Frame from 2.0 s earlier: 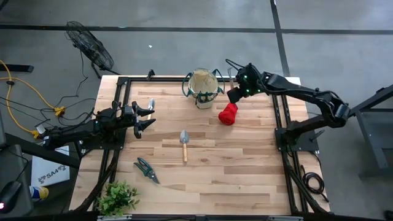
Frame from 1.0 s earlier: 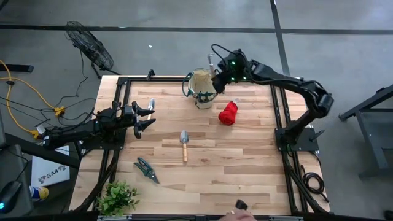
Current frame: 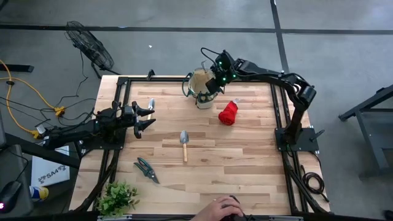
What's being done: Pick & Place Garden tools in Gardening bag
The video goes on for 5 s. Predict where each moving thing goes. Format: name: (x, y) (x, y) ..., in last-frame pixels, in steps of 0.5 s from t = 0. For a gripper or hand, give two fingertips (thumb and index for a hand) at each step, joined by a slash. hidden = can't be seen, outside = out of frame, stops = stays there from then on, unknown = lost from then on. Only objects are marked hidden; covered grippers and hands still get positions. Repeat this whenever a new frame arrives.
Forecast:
hand on the right: (215, 201)/(235, 199) (214, 201)/(234, 200) (217, 201)/(236, 200) (218, 201)/(237, 201) (218, 205)/(239, 201) (223, 207)/(244, 205) (232, 209)/(252, 209) (237, 219)/(249, 219) outside outside outside
robot's right gripper: (208, 87)/(209, 86) (207, 89)/(208, 88) (210, 91)/(211, 90) (211, 91)/(213, 90) (212, 86)/(214, 85) (212, 83)/(217, 79) (222, 84)/(229, 82) (231, 95)/(237, 92) (233, 108)/(238, 104) (235, 117)/(240, 112) (236, 117)/(241, 113)

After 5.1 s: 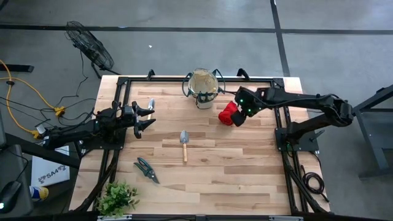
robot's right gripper: (236, 118)/(241, 113) (237, 120)/(242, 116) (238, 121)/(243, 118) (239, 121)/(245, 117) (235, 118)/(240, 115) (231, 116)/(237, 113) (226, 111)/(232, 111) stops

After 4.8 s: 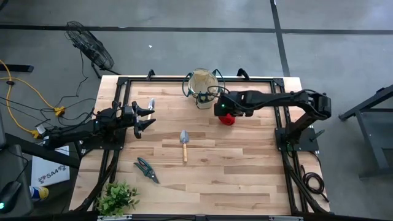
robot's right gripper: (223, 113)/(231, 113) (223, 110)/(232, 110) (224, 112)/(235, 112) (224, 114)/(235, 114) (227, 119)/(238, 117) (228, 118)/(238, 112) (235, 124)/(243, 118) (244, 128)/(249, 121) (242, 134)/(241, 121) (246, 135)/(244, 122) (247, 135)/(246, 122)

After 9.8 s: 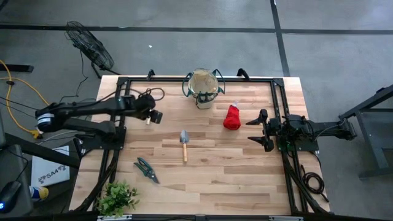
robot's left gripper: (150, 113)/(158, 115) (146, 112)/(154, 113) (146, 114)/(154, 115) (146, 117)/(154, 119) (143, 120)/(151, 122) (144, 117)/(152, 119) (145, 112)/(152, 114) (145, 113)/(153, 115) (146, 113)/(153, 114) stops

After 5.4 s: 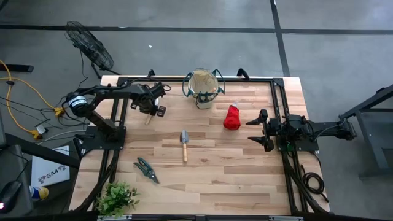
narrow trowel with wooden handle: (153, 110) (166, 98) (178, 87) (181, 76) (182, 72) (185, 73) (187, 71) (191, 70) (195, 68) stops
hand on the left: outside outside outside (152, 218)/(141, 212) (151, 218)/(138, 211) (153, 217)/(140, 210) (153, 218)/(141, 210) (158, 217)/(146, 209) (163, 217)/(150, 207) (165, 217)/(152, 207) (167, 217)/(154, 207)
robot's left gripper: (151, 112)/(153, 113) (166, 100)/(168, 101) (177, 87)/(179, 88) (181, 76)/(183, 78) (183, 72)/(185, 74) (185, 74)/(186, 76) (188, 71)/(189, 73) (192, 71)/(193, 73) (195, 69)/(196, 71) stops

